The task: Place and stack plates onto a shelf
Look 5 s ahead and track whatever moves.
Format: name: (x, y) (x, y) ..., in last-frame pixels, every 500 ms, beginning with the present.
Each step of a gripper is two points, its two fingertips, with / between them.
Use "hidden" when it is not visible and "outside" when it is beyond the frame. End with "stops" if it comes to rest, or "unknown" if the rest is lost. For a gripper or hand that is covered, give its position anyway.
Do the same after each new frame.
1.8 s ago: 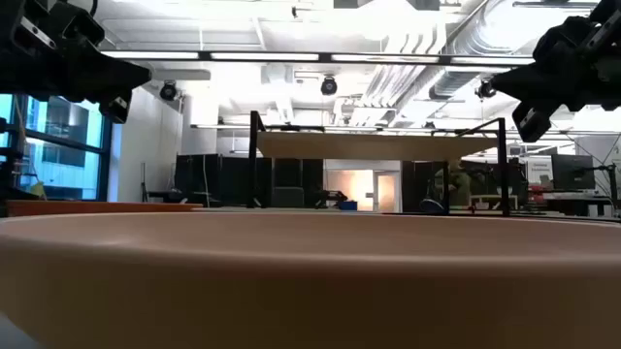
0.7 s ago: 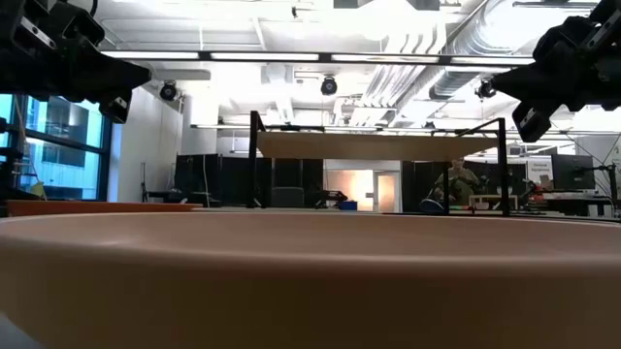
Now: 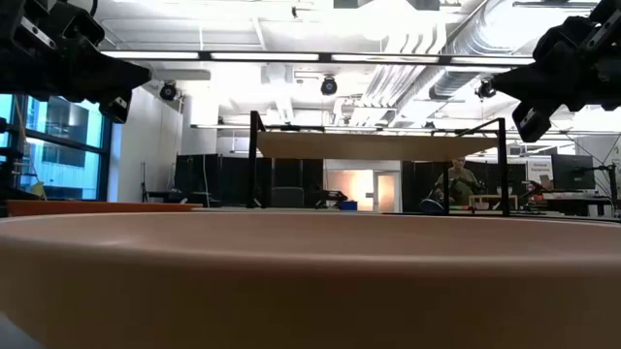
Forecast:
orange plate: hidden hidden hidden hidden hidden hidden hidden (419, 104) (420, 115) (421, 129) (422, 130)
robot's right gripper: (494, 84)/(494, 84) (494, 84)/(494, 84) (484, 44)/(484, 44) (480, 40)/(482, 57) (535, 194)/(568, 205) (566, 241)/(585, 244) (520, 152)/(520, 152) (449, 82)/(449, 83) (454, 121)/(454, 121) (457, 129)/(458, 130) (448, 93)/(461, 101)

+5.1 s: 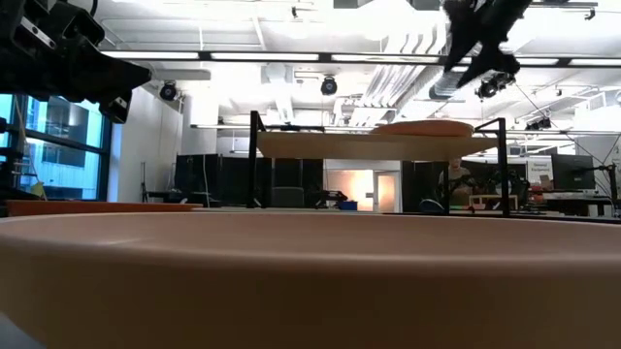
peach plate: hidden hidden hidden hidden hidden hidden hidden hidden hidden (613, 202) (489, 45)
robot's right gripper: (447, 73)/(458, 84) (565, 20)/(571, 54) outside outside outside outside outside outside outside outside (514, 45)/(514, 45)

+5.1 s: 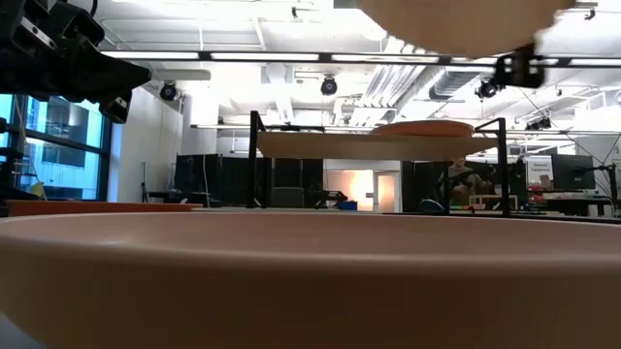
peach plate: (464, 14) (415, 60) (428, 108) (427, 115) (424, 118) (421, 121) stops
robot's right gripper: (464, 56)/(464, 56) (454, 67)/(454, 67) (463, 99)/(463, 99) (458, 109)/(458, 109) (450, 104)/(460, 109) (431, 64)/(438, 75) (375, 85)/(375, 85) (379, 96)/(379, 96) (372, 111)/(372, 111) (367, 118)/(367, 118) (354, 105)/(354, 105)

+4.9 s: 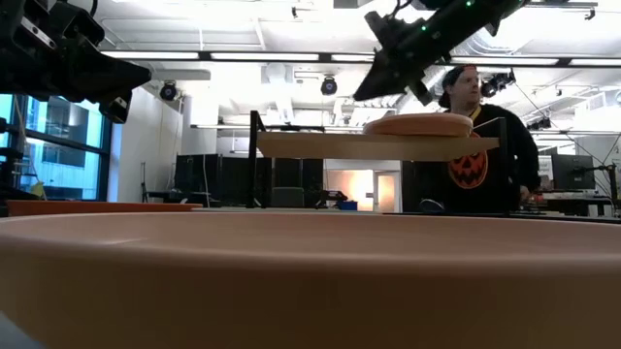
robot's left gripper: (151, 77)/(151, 77) (151, 77)/(151, 77) (151, 77)/(151, 77) (151, 77)/(151, 77) (151, 77)/(151, 77) outside (183, 1)/outside (57, 141)/(83, 123) outside/(27, 173) (1, 212)/(44, 207) (42, 213)/(44, 213)
robot's right gripper: (355, 100)/(355, 100) (358, 122)/(358, 122) (368, 129)/(368, 129) (361, 54)/(361, 54) (398, 59)/(398, 59) (375, 39)/(375, 39) (369, 51)/(369, 51) (394, 87)/(394, 87) (403, 97)/(403, 97) stops

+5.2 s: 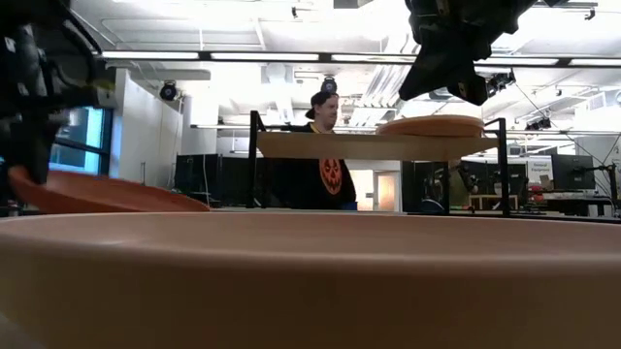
red plate: (109, 196) (180, 15) (278, 34) (319, 94) (322, 118) stops
robot's left gripper: (43, 181)/(43, 181) (119, 42)/(120, 42) (255, 34)/(255, 34) (278, 110)/(278, 110) (278, 123)/(280, 122) (271, 107)/(280, 104) outside outside stops
robot's right gripper: (402, 97)/(402, 97) (394, 59)/(394, 59) (409, 27)/(409, 27) (407, 31)/(407, 31) (407, 31)/(407, 31) (403, 21)/(403, 21) outside outside (386, 72)/(396, 97) (376, 200)/(403, 217) (384, 224)/(385, 225)

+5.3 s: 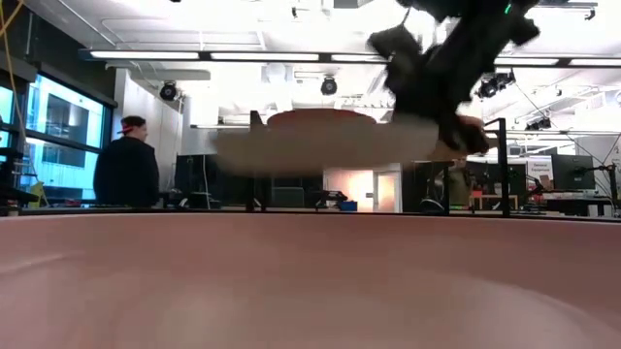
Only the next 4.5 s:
off-white plate: (326, 147) (326, 133) (325, 118) (325, 104) (322, 114) stops
robot's right gripper: (384, 157)/(385, 157) (383, 65)/(383, 65) (367, 98)/(367, 98) (369, 106)/(369, 106) (357, 95)/(368, 105) (379, 56)/(389, 72) outside/(382, 11) outside/(412, 32) (468, 68)/(474, 119) (473, 196)/(482, 234)

